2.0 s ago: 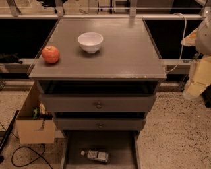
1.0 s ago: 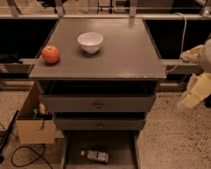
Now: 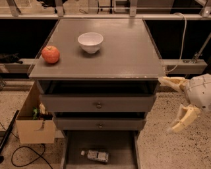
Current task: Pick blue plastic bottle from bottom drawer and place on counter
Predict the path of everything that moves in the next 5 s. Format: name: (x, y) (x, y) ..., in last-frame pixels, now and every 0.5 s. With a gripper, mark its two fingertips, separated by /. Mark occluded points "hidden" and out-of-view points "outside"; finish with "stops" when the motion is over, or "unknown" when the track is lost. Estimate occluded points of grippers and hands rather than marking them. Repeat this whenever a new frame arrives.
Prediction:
robot gripper: (159, 79)/(168, 131) (155, 84)/(162, 134) (150, 98)/(150, 144) (145, 110)/(146, 152) (141, 114)/(141, 154) (136, 121)/(135, 158) (132, 136)/(128, 168) (129, 147)/(126, 168) (127, 147)/(123, 168) (122, 146)/(118, 168) (117, 145)/(110, 168)

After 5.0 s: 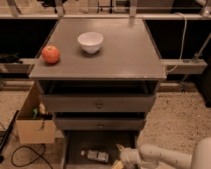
robot gripper: (117, 145)/(110, 168) (115, 145)/(109, 168) (112, 147)/(105, 168) (109, 145)/(101, 168) (106, 144)/(98, 168) (105, 145)/(97, 167) (102, 150)/(97, 162) (101, 151)/(97, 161) (101, 151)/(97, 161) (100, 151)/(96, 162) (101, 153)/(98, 165)

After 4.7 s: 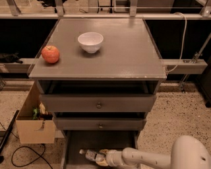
clear plastic tea bottle: (94, 156) (96, 159) (98, 159) (103, 157) (105, 152) (106, 147) (108, 137) (112, 126) (115, 118) (118, 110) (122, 91)
robot gripper: (100, 151)/(96, 162) (102, 154)/(99, 166) (106, 154)/(102, 168) (111, 151)/(107, 167) (114, 146)/(110, 162) (114, 141)/(110, 157) (117, 131)/(113, 147) (120, 119)/(117, 136) (123, 110)/(121, 128) (127, 103)/(124, 121) (131, 82)/(129, 102)

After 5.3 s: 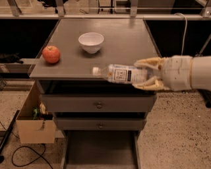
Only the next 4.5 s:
clear plastic tea bottle: (125, 74) (124, 68) (120, 65) (120, 51) (118, 46) (117, 45) (117, 47) (117, 53) (117, 57) (117, 57)
robot gripper: (135, 64)/(133, 85) (133, 57)/(132, 78) (130, 54)/(129, 75) (130, 41)/(128, 61) (128, 35)/(126, 54) (126, 33)/(125, 50) (126, 35)/(125, 50) (125, 43)/(124, 57) (125, 48)/(124, 61) (126, 47)/(125, 61)

